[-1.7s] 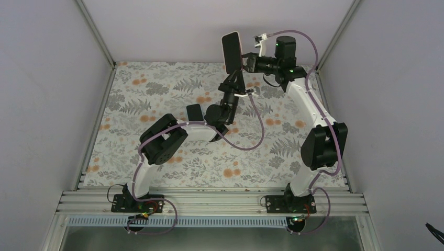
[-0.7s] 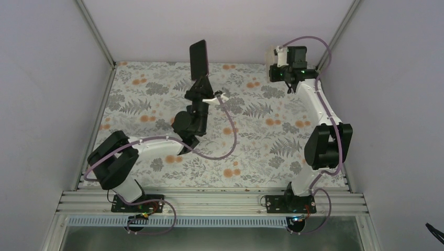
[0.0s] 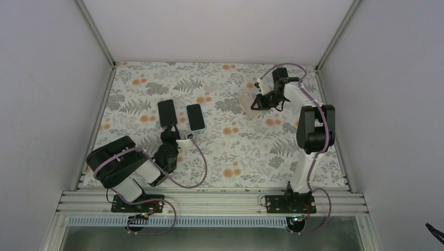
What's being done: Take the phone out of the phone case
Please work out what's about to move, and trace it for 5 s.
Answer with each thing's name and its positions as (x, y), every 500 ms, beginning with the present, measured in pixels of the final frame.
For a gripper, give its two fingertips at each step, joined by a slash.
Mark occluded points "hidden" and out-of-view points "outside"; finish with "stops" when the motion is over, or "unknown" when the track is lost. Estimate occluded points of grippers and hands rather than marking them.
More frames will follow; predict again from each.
black phone with pink edge: (167, 113) (174, 122) (179, 125) stops
beige phone case: (250, 105) (256, 110) (260, 114) stops
robot's left gripper: (174, 122)/(174, 122) (180, 131)/(180, 132) (191, 132)/(192, 144) (192, 103)/(197, 126) (147, 64)/(167, 84) (130, 66)/(154, 81) (130, 71)/(154, 85) (129, 73)/(153, 85) (130, 73)/(154, 86) (135, 75)/(158, 89) (137, 78)/(159, 91)
robot's right gripper: (252, 108)/(252, 108) (258, 113)/(259, 113) (265, 116)/(281, 109) (253, 104)/(270, 92) (201, 104)/(217, 93) (186, 107)/(202, 95) (189, 109)/(204, 98) (185, 114)/(200, 101) (191, 117)/(205, 104) (198, 128)/(211, 114) (200, 128)/(211, 117)

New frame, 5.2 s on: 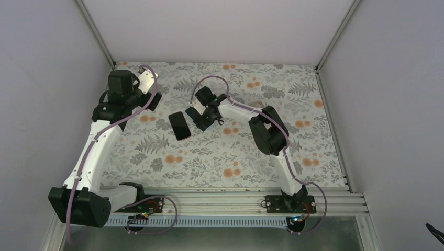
black phone: (198, 118) (212, 123) (205, 115) (197, 113) (196, 114) (198, 116) stops
light blue phone case: (198, 118) (212, 123) (205, 115) (197, 113) (196, 114) (198, 116) stops
robot's left gripper: (138, 79)/(159, 93) (170, 92)/(182, 104) (186, 107)/(192, 110) (190, 105)/(193, 105) (192, 107)/(192, 107) (196, 111)/(196, 112) stops
robot's right gripper: (200, 128)/(211, 117) (214, 129)/(224, 117) (207, 121)/(217, 107) (197, 119)/(206, 105) (197, 121)/(206, 107) (207, 125)/(215, 106) (214, 132)/(217, 115) stops

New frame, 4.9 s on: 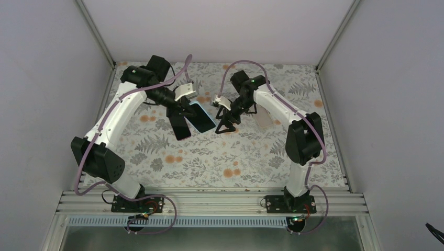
robot's right gripper: (217, 132)/(218, 118) (215, 130)/(216, 116) (214, 129)/(215, 115) (216, 122)/(218, 108) (221, 118)/(223, 105) (220, 129)/(219, 113) (220, 131)/(219, 115) (219, 129)/(219, 113) (216, 118)/(220, 103) (212, 118)/(215, 102) (207, 115)/(209, 100)

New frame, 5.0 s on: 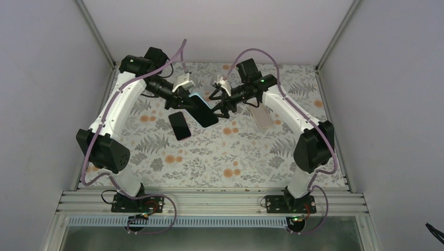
black phone: (203, 110) (198, 108) (198, 99) (217, 70) (223, 58) (225, 56) stops
light blue phone case: (203, 110) (198, 108) (198, 99) (217, 69) (224, 58) (225, 56) (224, 56) (223, 56) (224, 54) (225, 52) (228, 53)
robot's left gripper: (198, 105)/(198, 107) (194, 103)/(194, 105) (195, 84)/(197, 104) (182, 65)/(194, 88) (208, 63)/(221, 84) (216, 62)/(230, 83) (218, 60)/(232, 80) (217, 59)/(230, 78) (216, 57)/(228, 73) (219, 63)/(226, 70) (220, 65)/(221, 66)
robot's right gripper: (207, 115)/(209, 99) (200, 111)/(201, 103) (203, 102)/(203, 101) (223, 75)/(224, 74) (228, 65)/(229, 65) (228, 62)/(230, 62) (227, 63)/(228, 63) (227, 63)/(228, 63) (227, 62)/(228, 62) stops

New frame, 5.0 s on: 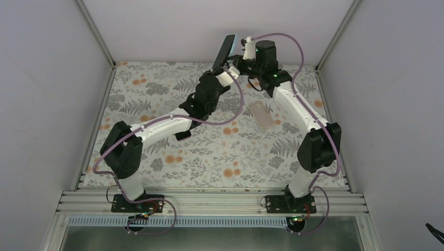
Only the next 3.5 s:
black phone: (225, 53) (226, 54) (204, 64) (177, 97) (155, 127) stops
light blue phone case: (228, 53) (231, 54) (235, 64) (234, 88) (226, 114) (230, 121) stops
robot's left gripper: (219, 65)/(220, 66) (220, 65)/(221, 66) (182, 71)/(183, 72) (162, 112)/(163, 113) (150, 128)/(150, 129) (148, 142)/(154, 157) (139, 91)/(159, 110) (97, 90)/(123, 96)
robot's right gripper: (224, 61)/(225, 61) (229, 61)/(230, 61) (252, 71)/(253, 70) (236, 101)/(237, 101) (230, 117)/(231, 116) (234, 132)/(242, 127) (265, 95)/(285, 86) (292, 94)/(315, 93)

